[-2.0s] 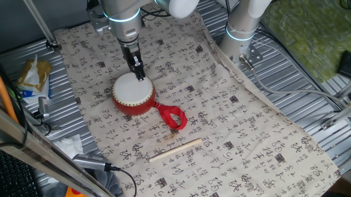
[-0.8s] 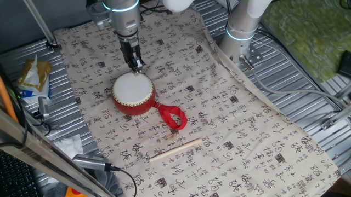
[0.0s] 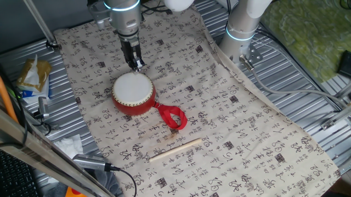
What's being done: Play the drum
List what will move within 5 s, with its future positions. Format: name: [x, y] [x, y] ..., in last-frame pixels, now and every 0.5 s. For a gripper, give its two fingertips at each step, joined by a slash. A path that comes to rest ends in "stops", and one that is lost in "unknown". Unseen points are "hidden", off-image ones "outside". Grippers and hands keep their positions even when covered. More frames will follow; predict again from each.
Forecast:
gripper: [135, 74]/[135, 74] [135, 74]/[135, 74] [137, 80]/[137, 80] [137, 81]/[137, 81] [137, 81]/[137, 81] [136, 80]/[136, 80] [137, 80]/[137, 80] [137, 80]/[137, 80] [137, 80]/[137, 80] [137, 84]/[137, 84] [147, 98]/[147, 98]

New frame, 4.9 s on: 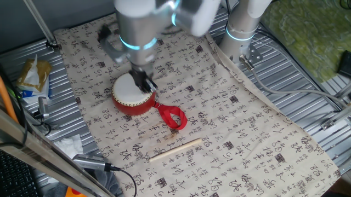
gripper: [146, 95]/[146, 95] [152, 112]/[152, 112] [158, 126]/[158, 126] [158, 135]/[158, 135] [158, 141]/[158, 141] [161, 146]/[161, 146] [162, 146]/[162, 146] [165, 142]/[165, 142] stops

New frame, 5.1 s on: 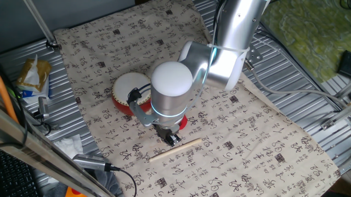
gripper: [165, 141]/[165, 141] [165, 141]/[165, 141] [168, 140]/[168, 140] [177, 142]/[177, 142] [181, 146]/[181, 146] [182, 149]/[180, 146] [185, 154]/[177, 142] [184, 154]/[177, 143] stops

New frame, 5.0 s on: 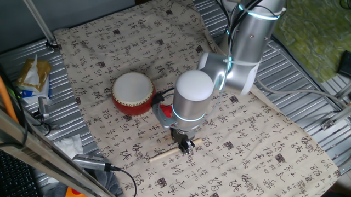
wooden drumstick: [176, 150] [176, 150] [175, 149] [175, 148] [175, 144] [174, 136] [171, 130] [166, 123] [164, 120] stops
gripper: [183, 151]/[178, 144] [183, 152]/[178, 145] [181, 149]/[179, 147] [181, 148]/[179, 146] [181, 142]/[179, 140] [179, 133]/[178, 131] [175, 121]/[173, 119] [169, 117]/[167, 115] stops

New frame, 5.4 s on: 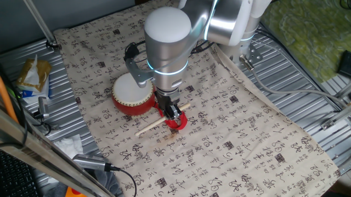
wooden drumstick: [163, 119] [163, 119] [162, 113] [160, 104] [159, 95] [159, 87] [157, 82] [158, 81] stops
gripper: [169, 117]/[167, 115] [168, 117]/[167, 115] [167, 114]/[166, 111] [164, 101]/[163, 98] [164, 89]/[162, 87] [164, 80]/[162, 78] stops

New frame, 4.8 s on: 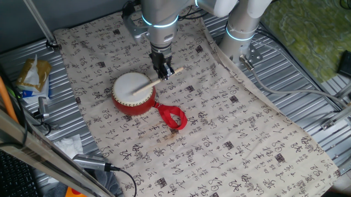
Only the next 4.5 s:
wooden drumstick: [159, 81] [159, 77] [157, 73] [157, 71] [156, 71] [156, 71] [155, 70] [154, 72] stops
gripper: [163, 80]/[161, 78] [163, 75]/[161, 73] [160, 70]/[158, 68] [158, 70]/[157, 68] [158, 70]/[157, 68] [159, 69]/[158, 67] [159, 68]/[158, 67] [157, 71]/[155, 70] stops

